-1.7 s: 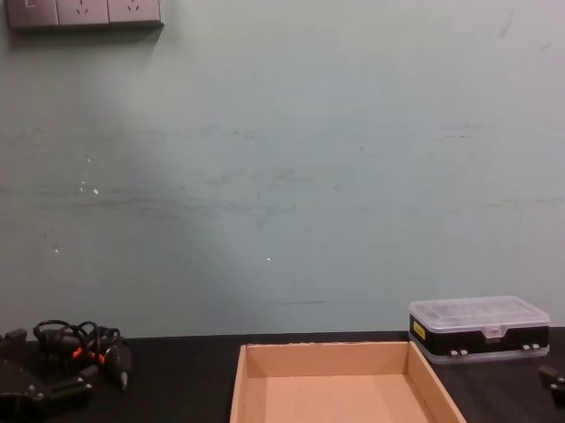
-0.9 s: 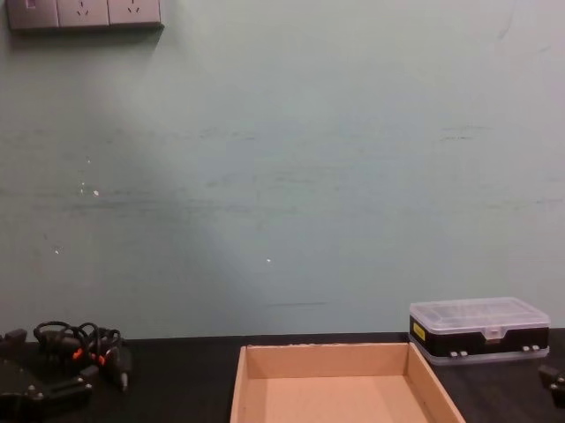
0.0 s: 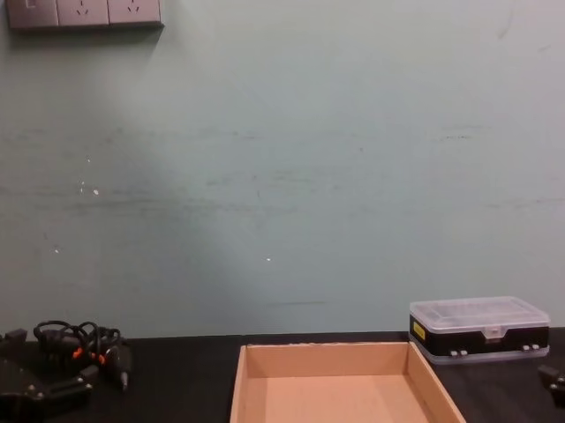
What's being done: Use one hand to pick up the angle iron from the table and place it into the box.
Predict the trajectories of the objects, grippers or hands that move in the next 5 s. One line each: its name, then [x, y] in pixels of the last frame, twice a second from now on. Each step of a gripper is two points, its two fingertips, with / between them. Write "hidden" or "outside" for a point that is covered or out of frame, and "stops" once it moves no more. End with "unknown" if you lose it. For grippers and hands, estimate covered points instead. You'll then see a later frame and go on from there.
robot's right gripper: [547, 377]/outside [542, 373]/outside [533, 374]/outside [511, 418]/[538, 368] outside outside outside outside outside outside outside/[495, 421]

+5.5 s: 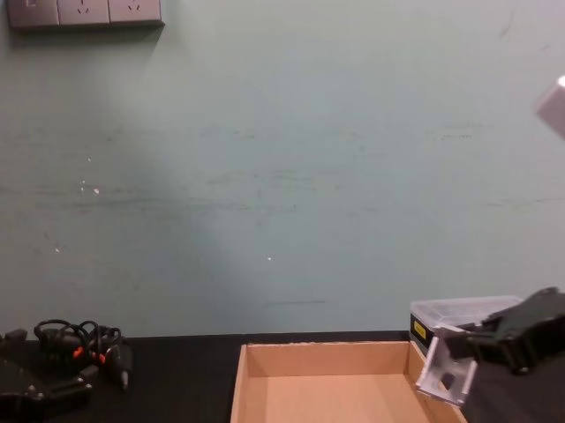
silver angle iron: [448, 366] [419, 381] [395, 399] [398, 414] [401, 420] stops
robot's right gripper: [452, 345]/[456, 341] [415, 367]/[420, 363] [396, 383]/[401, 379] [393, 397]/[403, 387] [391, 363]/[422, 334] [408, 362]/[450, 313] outside outside outside outside outside

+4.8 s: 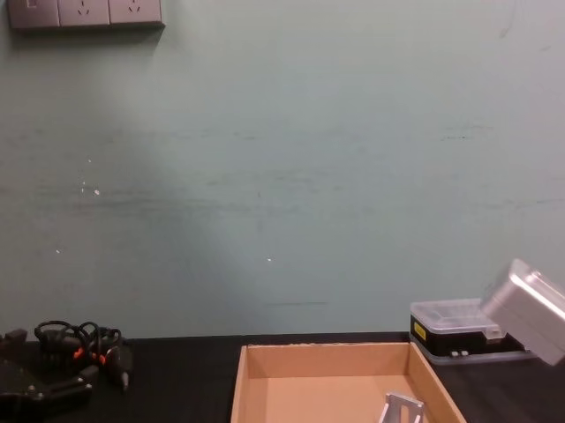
silver angle iron: hidden hidden hidden hidden [363, 368] [327, 390] [323, 413] [335, 421] stops
robot's right gripper: outside outside outside [421, 407]/[425, 401] [386, 362]/[390, 358] [348, 385]/[352, 381] [345, 407]/[348, 402] [337, 414]/[352, 394] [328, 418]/[362, 374] [335, 392]/[376, 343] outside/[364, 383]

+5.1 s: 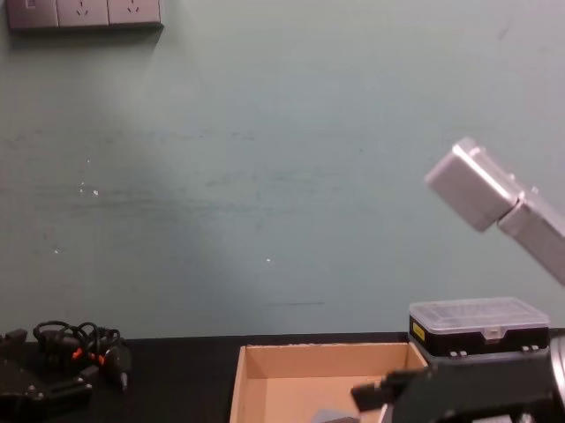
silver angle iron: hidden hidden hidden hidden hidden hidden hidden [318, 421] [355, 342] [359, 330] [358, 340]
robot's right gripper: outside/[356, 403] outside outside outside outside outside outside outside [326, 343]/[350, 320] [334, 328]/[359, 312] [331, 338]/[356, 325]

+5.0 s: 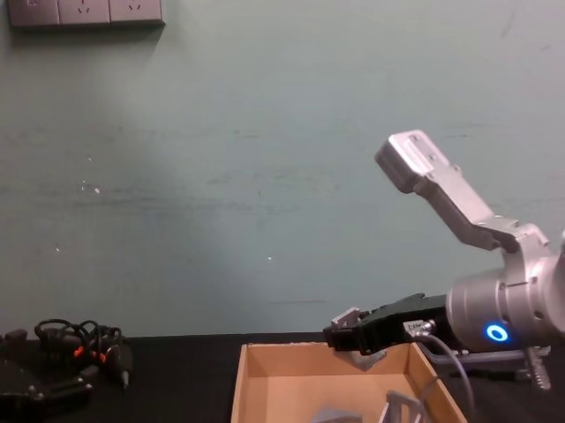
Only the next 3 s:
silver angle iron: [358, 340] [350, 360] [349, 376] [350, 395] stops
robot's right gripper: [331, 338]/[356, 325] [322, 359]/[345, 345] [322, 374]/[345, 359] [313, 380]/[354, 354] [322, 337]/[374, 304] [383, 317]/[440, 275] [451, 337]/[512, 293]

